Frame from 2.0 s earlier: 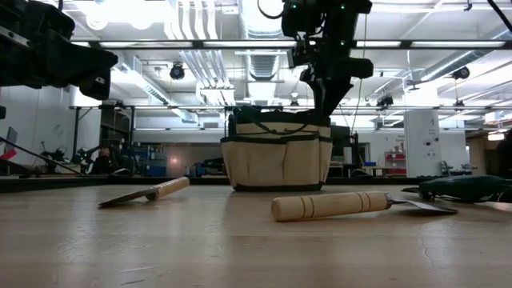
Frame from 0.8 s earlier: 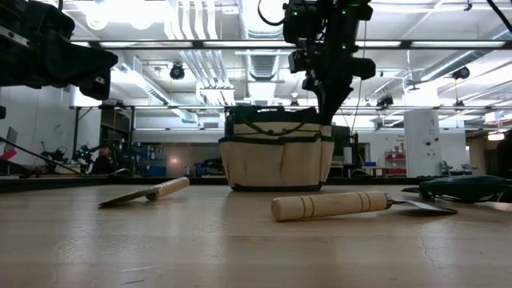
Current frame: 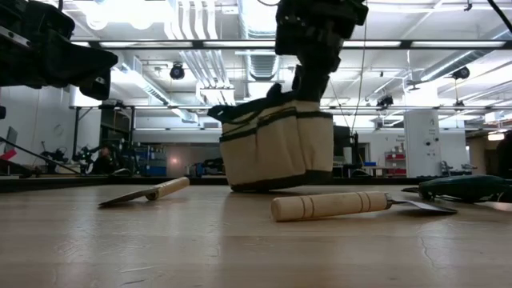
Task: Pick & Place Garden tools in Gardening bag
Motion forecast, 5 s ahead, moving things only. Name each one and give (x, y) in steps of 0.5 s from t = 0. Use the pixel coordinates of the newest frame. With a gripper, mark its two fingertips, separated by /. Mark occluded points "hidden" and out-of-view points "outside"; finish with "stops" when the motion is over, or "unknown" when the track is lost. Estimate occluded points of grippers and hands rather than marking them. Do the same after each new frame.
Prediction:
robot's right gripper: (301, 98)/(301, 99) (294, 88)/(294, 88) (296, 88)/(295, 91) (304, 66)/(300, 78) (352, 45)/(347, 58) (397, 60)/(392, 71) (461, 126)/(457, 132) (503, 121)/(492, 128) outside/(505, 162) outside/(498, 178) outside/(499, 190)

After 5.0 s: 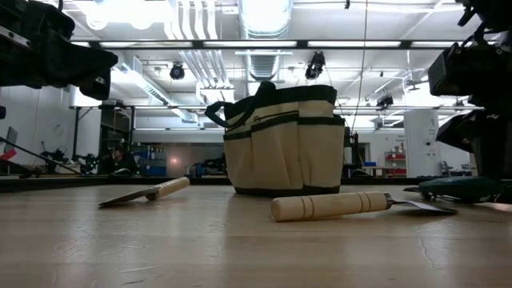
green pruning shears: (465, 190) (447, 192) (439, 193) (439, 193) (439, 194) (431, 191) (435, 170) (395, 82) (353, 37) (334, 35) (322, 41)
wooden-handled trowel: (360, 206) (357, 206) (355, 206) (355, 206) (350, 206) (326, 205) (312, 204) stops
robot's right gripper: outside/(499, 190) (502, 195)/(480, 199) (464, 147)/(449, 151) (454, 158)/(424, 155) (447, 205)/(398, 188) (429, 204)/(411, 198) (419, 182)/(414, 181) (370, 58)/(368, 58) outside (335, 19)/(335, 20) (312, 15)/(313, 16)

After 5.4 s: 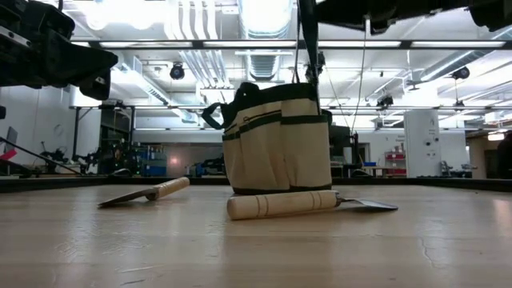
beige canvas gardening bag: (277, 140) (279, 143) (281, 142) (286, 142) (289, 144) (289, 144) (290, 145) (288, 145) stops
green pruning shears: (311, 46) (319, 57) (330, 49) (337, 55) (338, 66) (340, 72) (348, 71) (346, 71) (338, 72) (332, 74) (336, 79)
robot's right gripper: (310, 14)/(311, 15) (317, 32)/(318, 33) (332, 18)/(333, 18) (338, 15)/(339, 15) (338, 41)/(339, 40) (344, 47)/(346, 47) (356, 45)/(358, 45) (352, 50)/(354, 50) (341, 47)/(343, 47) (333, 38)/(335, 38) (336, 54)/(338, 54)

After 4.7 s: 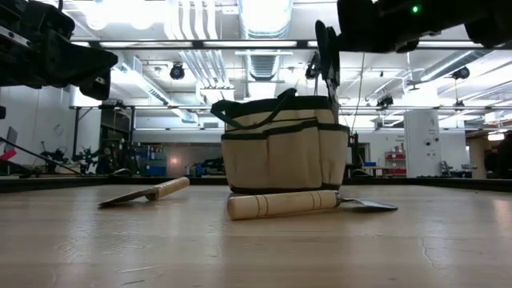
beige canvas gardening bag: (284, 145) (286, 145) (289, 145) (290, 146) (291, 146) (294, 147) (294, 146) (298, 146) (301, 146) stops
green pruning shears: (330, 75) (340, 81) (342, 86) (351, 106) (355, 112) (357, 114) (357, 107) (360, 108) (363, 109) stops
robot's right gripper: (332, 46)/(333, 47) (341, 53)/(342, 53) (342, 59)/(343, 59) (342, 77)/(347, 75) (343, 80)/(347, 76) (346, 79)/(354, 71) (345, 74)/(354, 67) (345, 61)/(353, 54) (349, 71)/(358, 64) (347, 73)/(360, 63) (349, 78)/(362, 69)

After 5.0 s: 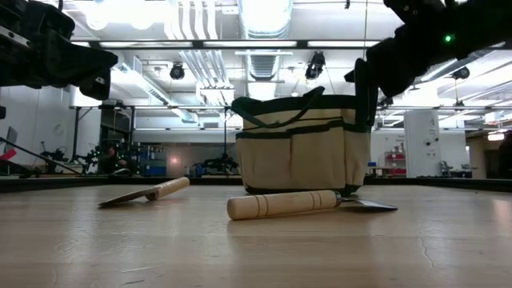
beige canvas gardening bag: (302, 145) (302, 145) (303, 145) (306, 146) (311, 147) stops
green pruning shears: (365, 108) (365, 108) (368, 102) (374, 114) (382, 129) (381, 127) (378, 120) (375, 116) (369, 119) (371, 124) (374, 126)
robot's right gripper: (349, 78)/(362, 69) (349, 80)/(363, 73) (353, 64)/(366, 56) (354, 103)/(364, 93) (366, 137)/(369, 126) (374, 132)/(373, 122) (372, 118)/(367, 101) (364, 106)/(367, 91) (351, 101)/(357, 92) (362, 115)/(368, 115) (354, 68)/(363, 73)

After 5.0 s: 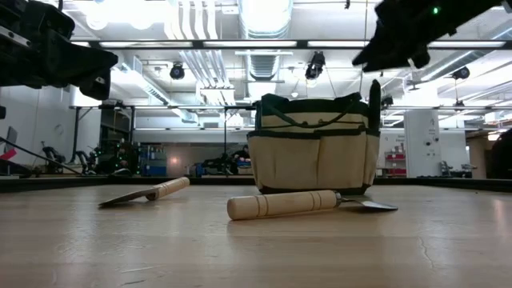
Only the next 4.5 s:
wooden-handled trowel: (310, 204) (310, 204) (310, 204) (310, 204) (310, 204) (309, 193) (311, 138) (328, 46) (355, 31) (359, 63)
robot's right gripper: (354, 68)/(363, 73) (350, 33)/(344, 50) (342, 53)/(327, 68) (304, 131)/(286, 129) (287, 217)/(263, 198) (283, 220)/(278, 217) (241, 104)/(238, 105) outside outside (349, 28)/(350, 30)

